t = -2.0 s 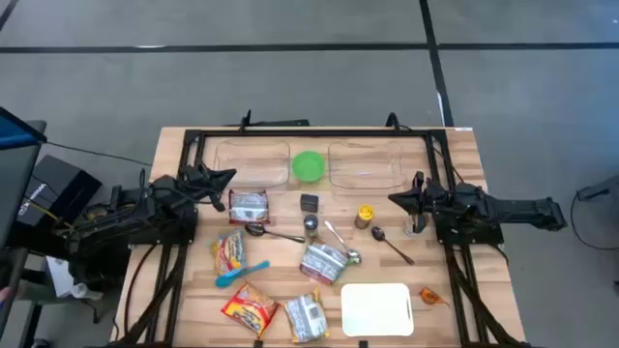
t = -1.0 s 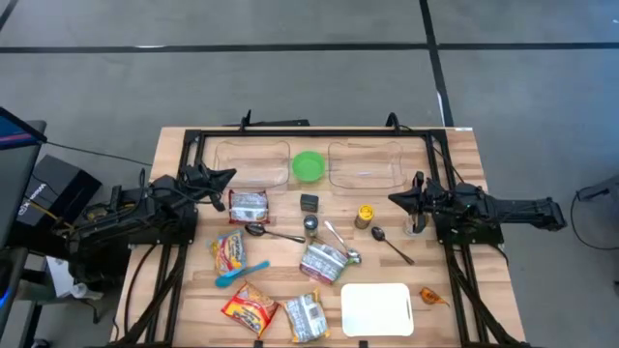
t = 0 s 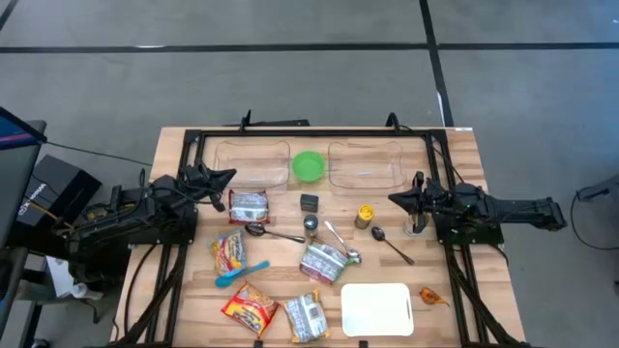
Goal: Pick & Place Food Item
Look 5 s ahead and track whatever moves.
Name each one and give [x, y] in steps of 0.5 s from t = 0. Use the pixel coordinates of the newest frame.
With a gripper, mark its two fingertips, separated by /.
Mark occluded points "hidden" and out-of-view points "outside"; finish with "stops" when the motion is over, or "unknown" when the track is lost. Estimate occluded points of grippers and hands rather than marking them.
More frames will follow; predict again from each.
robot's left gripper: [236, 171]/[236, 171] [236, 170]/[236, 170] [236, 171]/[236, 171] [236, 171]/[236, 171] [236, 171]/[236, 171] [236, 170]/[236, 170] [236, 171]/[236, 171] [235, 169]/[235, 169] [219, 157]/[219, 157] stops
robot's right gripper: [388, 196]/[388, 196] [388, 196]/[388, 196] [388, 196]/[388, 196] [388, 196]/[388, 196] [388, 196]/[388, 196] [388, 196]/[388, 196] [388, 196]/[388, 196] [391, 192]/[391, 192] [408, 175]/[408, 175] [398, 168]/[398, 168] [391, 176]/[391, 176]

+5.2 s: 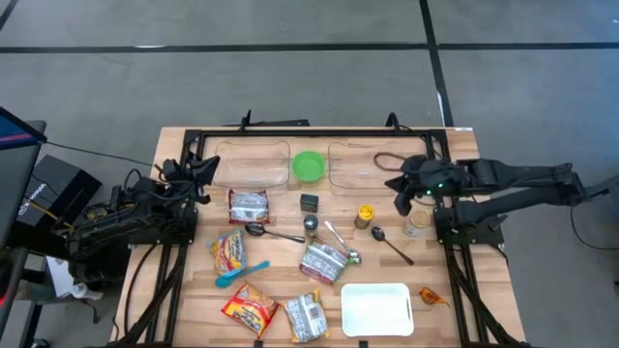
robot's right gripper: [385, 185]/[385, 185] [377, 208]/[377, 208] [375, 214]/[376, 213] [369, 215]/[375, 202] [368, 214]/[376, 200] [366, 217]/[375, 203] [362, 222]/[371, 207] [359, 221]/[368, 207] stops

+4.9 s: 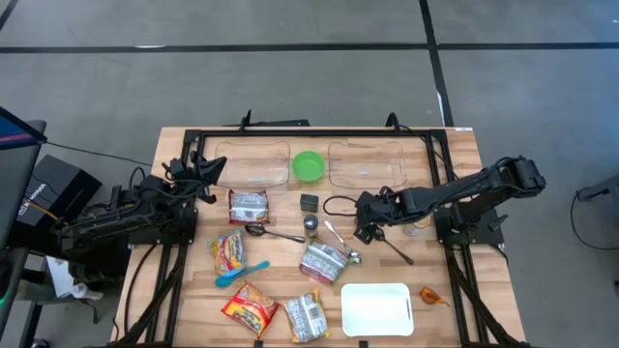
spice jar with yellow lid: [364, 217] [364, 217] [363, 217] [346, 217] [346, 200] [359, 172] [369, 150] [360, 155] [346, 161] stops
robot's right gripper: [359, 221]/[366, 209] [359, 220]/[366, 210] [358, 221]/[365, 210] [343, 225]/[347, 211] [339, 200]/[343, 186] [359, 158]/[367, 147] [373, 153]/[382, 143] [355, 156]/[362, 147] [342, 164]/[349, 155] stops

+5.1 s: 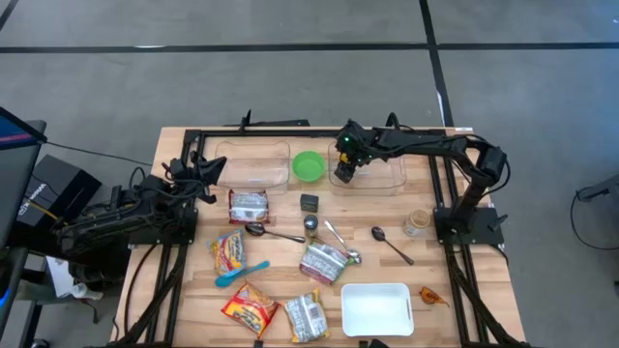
robot's right gripper: [340, 167]/[347, 157] [340, 167]/[347, 157] [341, 167]/[348, 156] [340, 168]/[348, 157] [340, 169]/[349, 154] [345, 154]/[355, 138] [376, 156]/[388, 142] [394, 175]/[408, 163] [402, 193]/[417, 181] [412, 210]/[430, 199] [410, 214]/[428, 204]

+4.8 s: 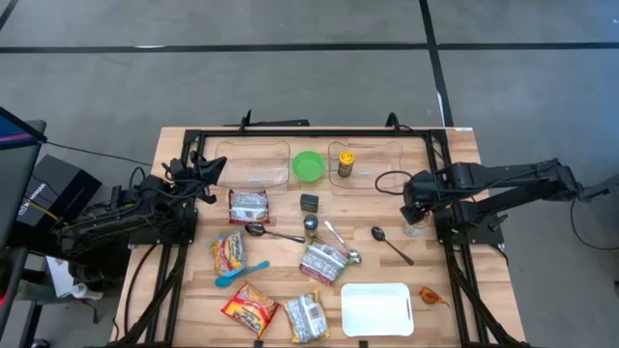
robot's right gripper: [412, 213]/[430, 202] [409, 216]/[427, 205] [410, 220]/[428, 209] [410, 217]/[428, 206] [410, 216]/[427, 205] [410, 216]/[427, 205] [409, 220]/[426, 207] [410, 227]/[425, 214] stops

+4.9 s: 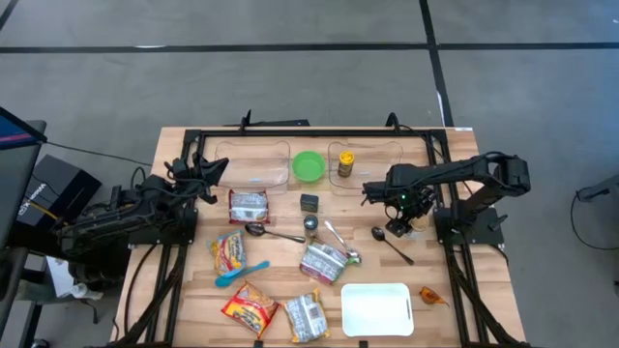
glass jar with cork lid: [416, 223] [414, 222] [396, 204] [378, 185] [373, 167] [376, 163] [375, 166] [371, 165] stops
robot's right gripper: [411, 231]/[422, 218] [410, 230]/[422, 218] [394, 225]/[405, 211] [377, 200]/[388, 186] [376, 174]/[390, 162] [373, 170]/[385, 159] [372, 175]/[382, 163] [364, 169]/[373, 157] [369, 170]/[378, 158] [370, 166]/[379, 154] [365, 167]/[376, 157]

